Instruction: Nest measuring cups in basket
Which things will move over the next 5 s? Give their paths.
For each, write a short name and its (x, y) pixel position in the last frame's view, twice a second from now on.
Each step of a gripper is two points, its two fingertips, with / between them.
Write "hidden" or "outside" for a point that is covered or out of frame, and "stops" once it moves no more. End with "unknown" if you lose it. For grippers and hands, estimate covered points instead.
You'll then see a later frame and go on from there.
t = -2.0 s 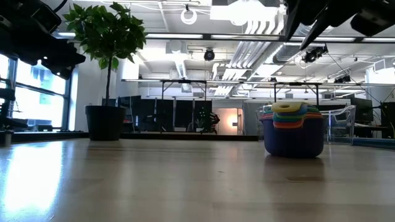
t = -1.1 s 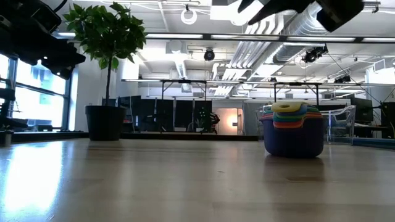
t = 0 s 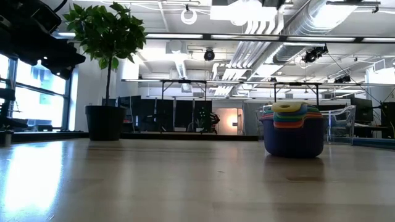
stack of colorful measuring cups: (293, 130) (293, 130) (293, 130) (293, 130) (293, 130) (293, 130) (295, 130) (300, 130) (294, 128) (280, 121) (274, 99)
robot's right gripper: (263, 6)/(274, 9) (277, 40)/(298, 45) (268, 48)/(318, 60) (264, 87)/(325, 97) (263, 120)/(318, 127) (272, 129)/(315, 133) (286, 131)/(311, 132) (296, 132)/(322, 132) (290, 131)/(315, 132) (268, 126)/(291, 129) (264, 99)/(283, 102)

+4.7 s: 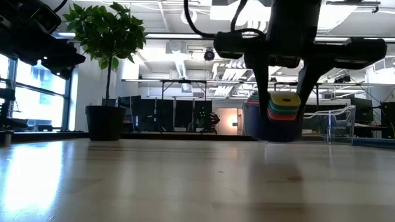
stack of colorful measuring cups: (275, 117) (273, 87) (280, 82) (286, 85) (290, 103) (294, 120) (296, 129) stops
robot's right gripper: (265, 117)/(287, 121) (267, 88)/(283, 89) (277, 70)/(288, 71) (292, 84)/(300, 84) (300, 109)/(307, 110) (305, 122)/(311, 123) (307, 128)/(312, 128) (304, 129)/(311, 129) (303, 128)/(312, 129) (299, 118)/(308, 119) (263, 79)/(271, 86)

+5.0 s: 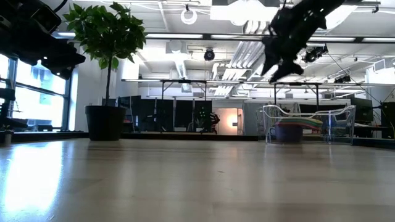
robot's right gripper: (263, 79)/(271, 86) (242, 30)/(245, 40) (270, 28)/(271, 37) (289, 37)/(287, 48) (300, 59)/(293, 70) (306, 82)/(300, 93) stops

